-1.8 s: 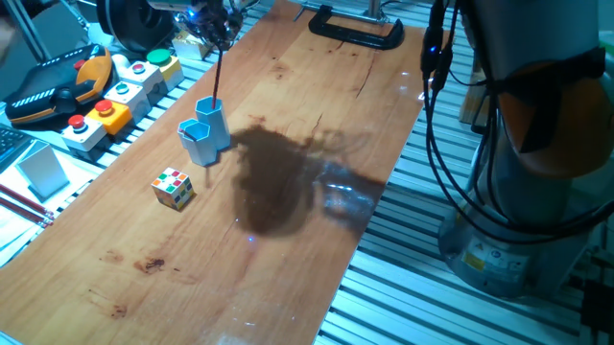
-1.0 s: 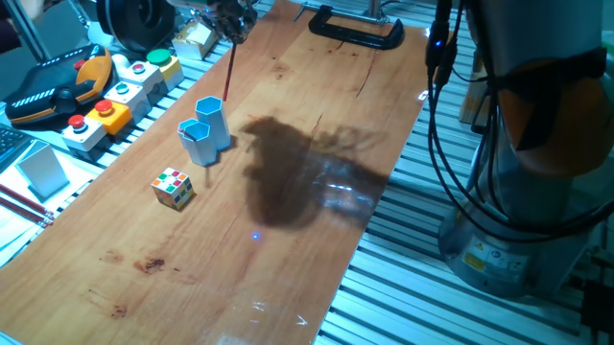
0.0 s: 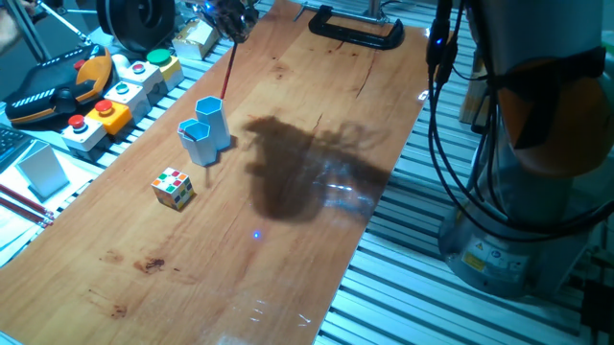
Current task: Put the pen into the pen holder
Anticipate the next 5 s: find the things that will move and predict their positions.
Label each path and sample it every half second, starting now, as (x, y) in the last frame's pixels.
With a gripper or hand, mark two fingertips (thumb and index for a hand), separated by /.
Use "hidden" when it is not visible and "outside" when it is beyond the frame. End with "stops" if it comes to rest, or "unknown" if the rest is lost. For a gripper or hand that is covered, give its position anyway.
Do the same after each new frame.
red pen: (229, 67) (228, 58) (229, 57) (230, 57) (230, 58) (230, 58) (220, 59) (215, 65) (214, 75) (213, 84) (212, 92)
human hand: (21, 14)/(19, 3) (25, 19)/(29, 6) (25, 19)/(29, 6) (25, 19)/(29, 6) (25, 19)/(29, 6) (25, 19)/(29, 6) (25, 20)/(29, 6) (26, 22)/(32, 8) (27, 25)/(36, 11) (28, 28)/(36, 13) (28, 30)/(38, 16)
gripper: (237, 38)/(239, 38) (237, 28)/(239, 29) (237, 26)/(239, 27) (236, 28)/(238, 28) (237, 28)/(239, 28) (236, 27)/(239, 28) (227, 25)/(229, 26) (221, 31)/(223, 32) (218, 41)/(220, 41) (217, 48)/(219, 48) (216, 54)/(218, 55)

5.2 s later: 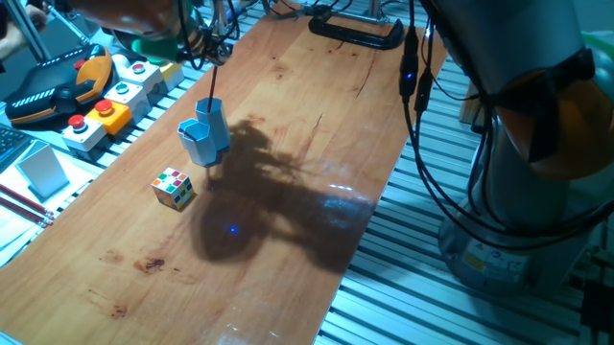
human hand: (29, 32)/(38, 17) (29, 34)/(39, 19) (29, 34)/(39, 20) (29, 34)/(39, 20) (29, 33)/(38, 19) (28, 31)/(36, 16) (25, 25)/(32, 11) (15, 16)/(15, 4) outside outside outside
gripper: (216, 57)/(218, 57) (216, 60)/(218, 60) (216, 63)/(218, 64) (215, 63)/(218, 64) (215, 61)/(217, 62) (211, 57)/(216, 58) (205, 52)/(221, 56) (220, 34)/(221, 34) (227, 22)/(228, 22) (229, 19)/(229, 19) (232, 36)/(232, 36)

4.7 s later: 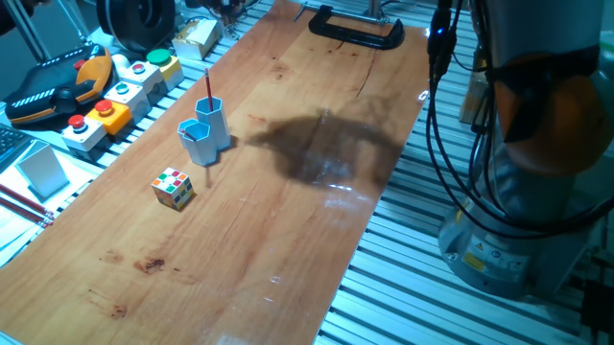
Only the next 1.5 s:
gripper: (230, 21)/(231, 21) (233, 41)/(233, 41) stops

